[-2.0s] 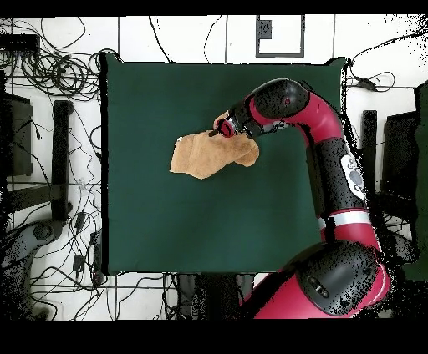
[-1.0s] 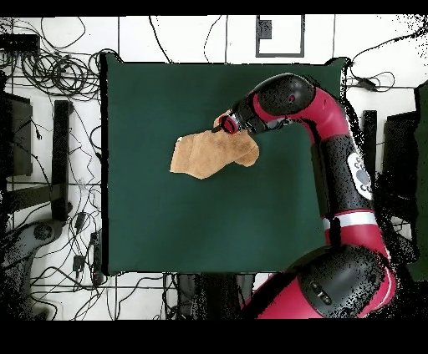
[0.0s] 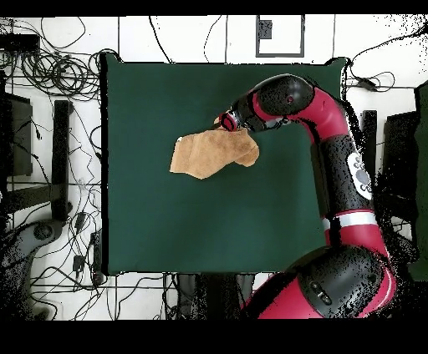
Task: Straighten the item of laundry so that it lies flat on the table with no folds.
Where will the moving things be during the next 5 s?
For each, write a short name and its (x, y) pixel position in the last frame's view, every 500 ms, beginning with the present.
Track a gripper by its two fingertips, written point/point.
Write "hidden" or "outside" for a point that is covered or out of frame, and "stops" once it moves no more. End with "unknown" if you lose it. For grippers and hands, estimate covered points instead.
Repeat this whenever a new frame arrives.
gripper: (216, 125)/(225, 119) (216, 125)/(225, 119) (214, 128)/(223, 122) (208, 136)/(216, 129) (205, 135)/(214, 129) (203, 135)/(212, 129) (200, 139)/(208, 133) (199, 138)/(207, 132) (199, 138)/(207, 132) (202, 134)/(202, 134) (199, 133)/(199, 133)

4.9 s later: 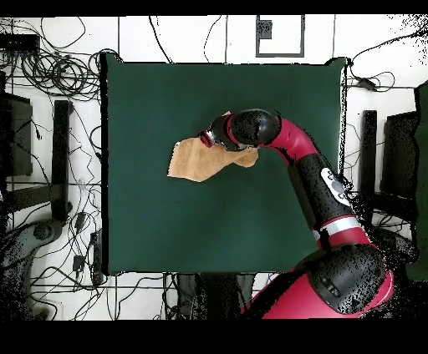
gripper: (200, 133)/(200, 133) (199, 133)/(199, 133) (199, 134)/(199, 134) (203, 132)/(203, 132) (208, 128)/(208, 128) (211, 131)/(211, 131) (213, 133)/(213, 133) (222, 123)/(222, 123) (230, 125)/(230, 125) (245, 133)/(245, 133) (254, 143)/(254, 143)

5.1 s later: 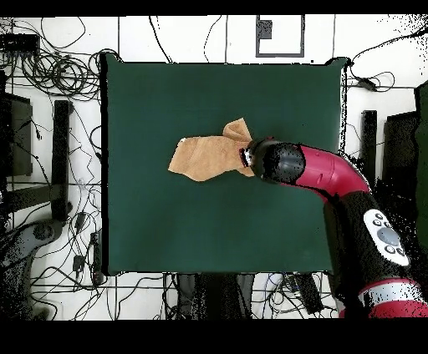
gripper: (253, 147)/(253, 147) (241, 163)/(241, 163) (218, 169)/(218, 169) (212, 159)/(212, 159) (214, 156)/(214, 156) (225, 150)/(225, 150) (235, 142)/(235, 142) (239, 128)/(239, 128) (232, 121)/(232, 121) (231, 127)/(231, 127) (236, 123)/(236, 123)

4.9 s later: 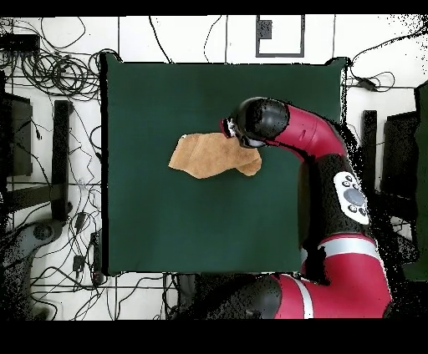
tan towel: (218, 152) (218, 152) (218, 158) (221, 168) (221, 173) (221, 175) (221, 176) (222, 177) (221, 172) stops
gripper: (236, 124)/(236, 124) (238, 124)/(238, 124) (239, 149)/(239, 149) (240, 171)/(240, 171) (231, 184)/(231, 184) (225, 187)/(225, 187) (223, 189)/(223, 189) (223, 202)/(223, 202) (226, 220)/(226, 220) (217, 215)/(217, 215) (215, 187)/(215, 187)

